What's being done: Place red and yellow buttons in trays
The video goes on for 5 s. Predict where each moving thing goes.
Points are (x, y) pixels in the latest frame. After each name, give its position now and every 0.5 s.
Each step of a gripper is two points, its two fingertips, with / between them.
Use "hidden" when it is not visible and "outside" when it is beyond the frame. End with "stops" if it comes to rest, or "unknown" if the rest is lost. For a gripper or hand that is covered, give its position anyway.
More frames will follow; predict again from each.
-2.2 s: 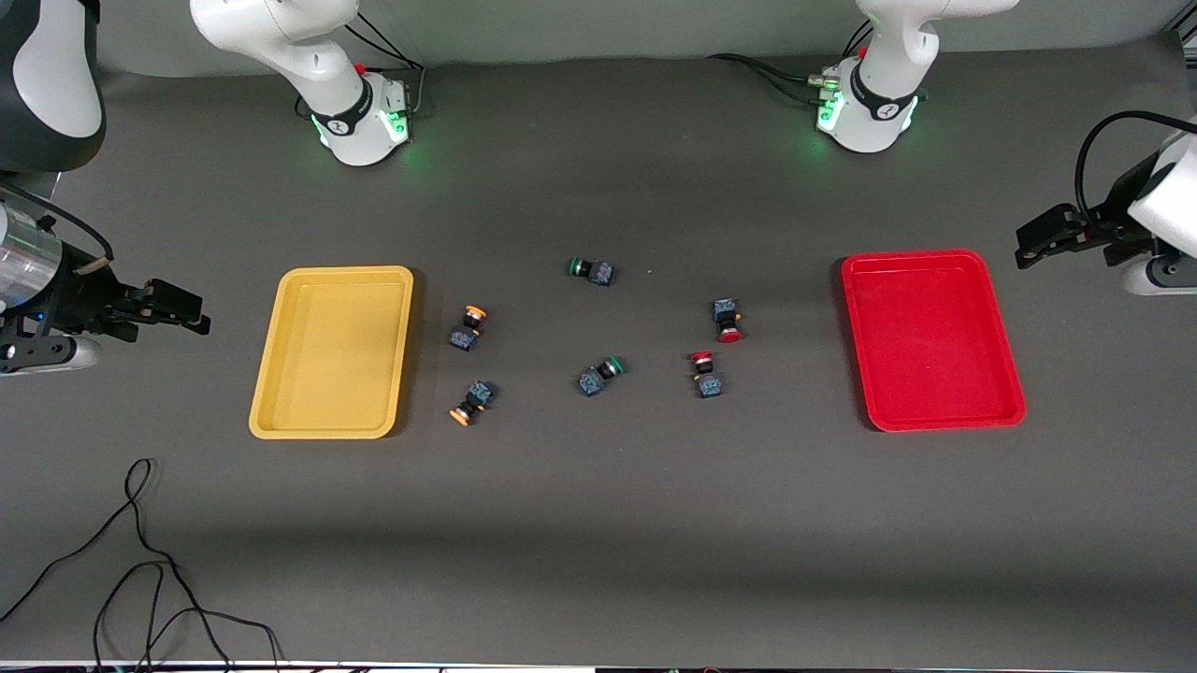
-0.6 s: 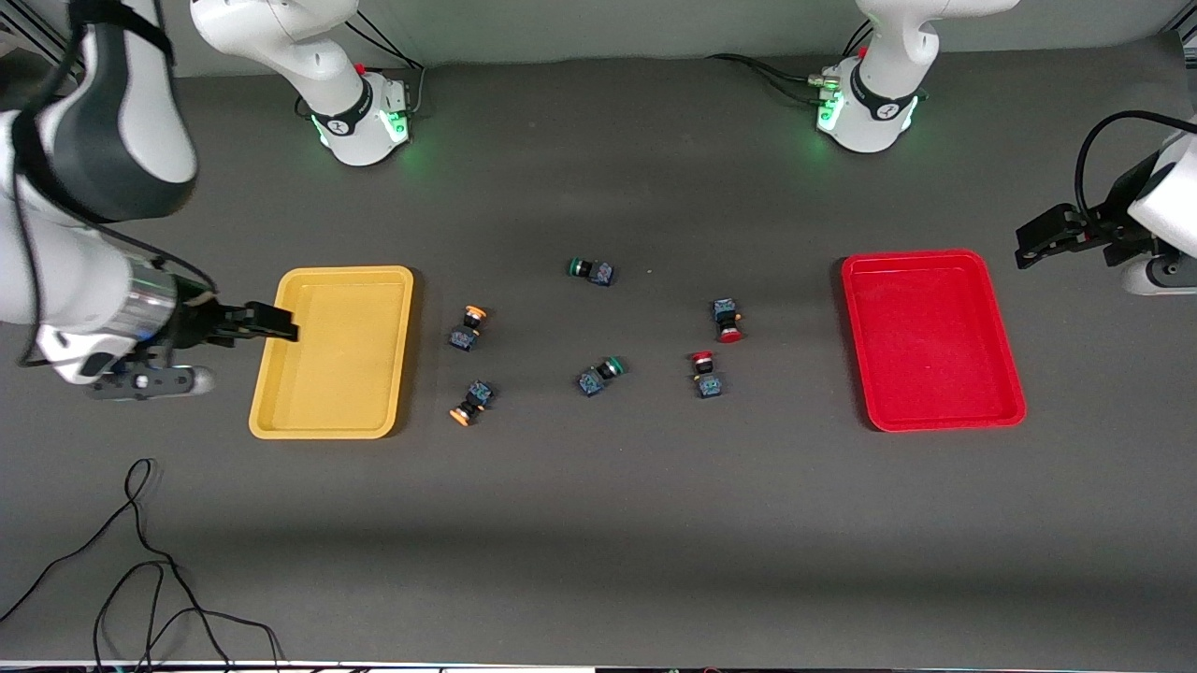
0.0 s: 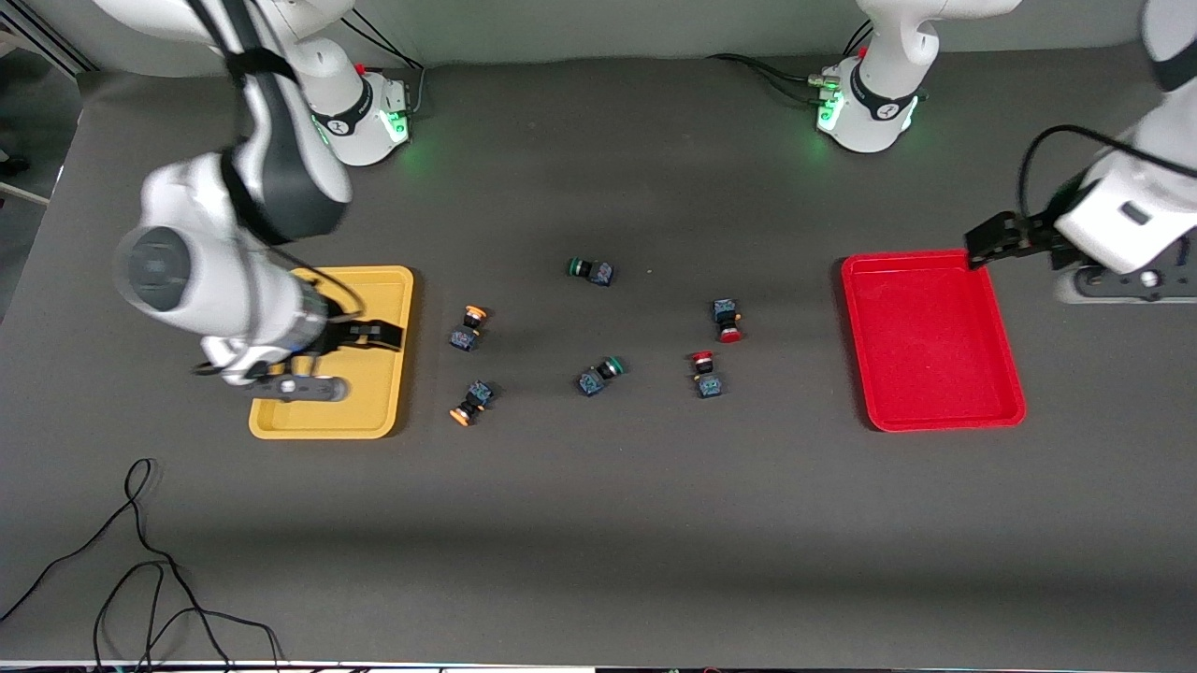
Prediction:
yellow push button: (468, 327) (468, 327) (468, 327) (468, 327) (417, 328) (370, 326) (347, 325) stops
red push button: (726, 320) (726, 320) (726, 320) (726, 320) (726, 320) hidden hidden hidden (914, 321) (887, 323) (883, 323)
robot's left gripper: (970, 264)/(1047, 262) (799, 278)/(866, 271) (723, 284)/(782, 278) (702, 311)/(751, 307) (704, 311)/(748, 308) (714, 311)/(735, 310) (732, 316)/(756, 312) (871, 308)/(896, 303) (885, 312)/(908, 309) (867, 319)/(901, 317) (875, 331)/(933, 328)
robot's right gripper: (342, 344)/(398, 345) (415, 332)/(465, 336) (444, 332)/(490, 338) (445, 339)/(475, 344) (424, 338)/(445, 342) (324, 337)/(345, 341) (325, 333)/(355, 338) (309, 359)/(357, 369) (394, 388)/(442, 407) (445, 402)/(488, 422) (457, 403)/(488, 417)

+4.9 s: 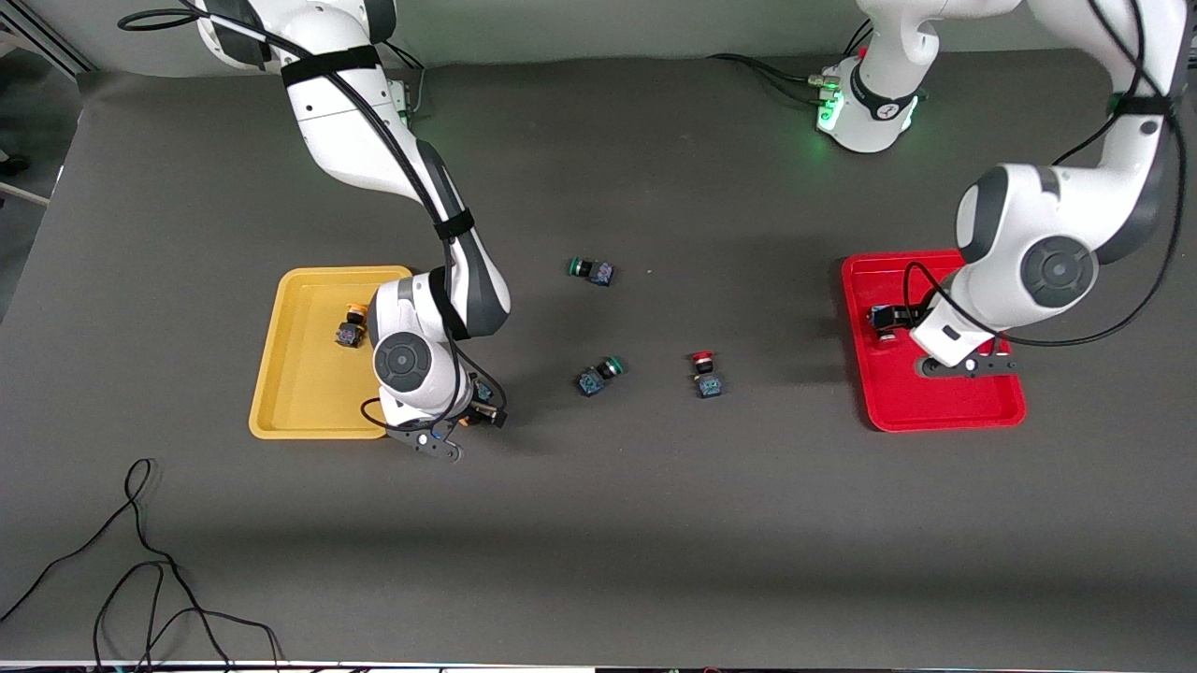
yellow push button: (477, 404) (474, 402) (423, 401) (353, 397) stops
red push button: (707, 374) (707, 374) hidden hidden hidden (820, 336) (974, 322) (954, 333) stops
robot's left gripper: (886, 325)/(942, 321) (773, 343)/(831, 338) (687, 386)/(738, 378) (685, 394)/(719, 386) (700, 392)/(721, 386) (815, 361)/(841, 355) (956, 340)/(982, 339) (942, 343)/(968, 343) (969, 346)/(1027, 344) (1028, 307)/(1098, 308) (1001, 283)/(1077, 292)
robot's right gripper: (453, 401)/(492, 419) (465, 408)/(480, 414) (375, 414)/(391, 420) (333, 398)/(351, 402) (296, 399)/(340, 411) (195, 366)/(249, 373) (148, 335)/(209, 334) (177, 330)/(236, 325) (151, 291)/(216, 287) (153, 274)/(219, 268) (152, 272)/(217, 270)

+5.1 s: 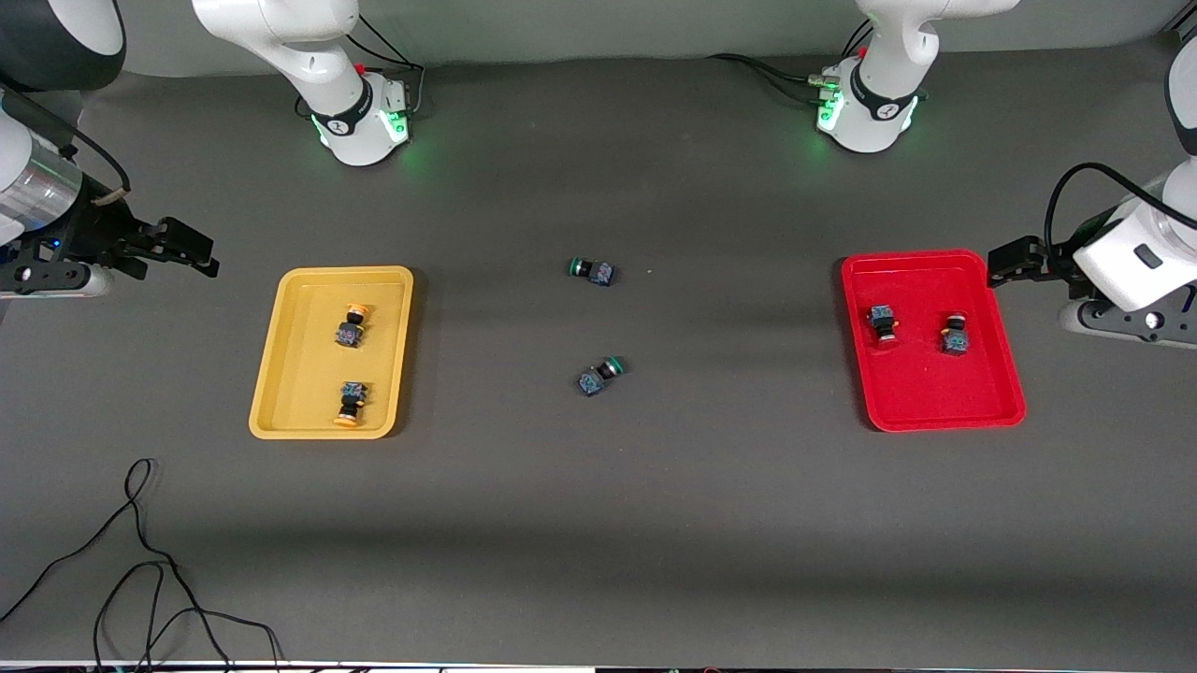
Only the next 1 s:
robot's right gripper: (148, 274)/(214, 272) (140, 306)/(207, 305) (139, 315)/(206, 314)

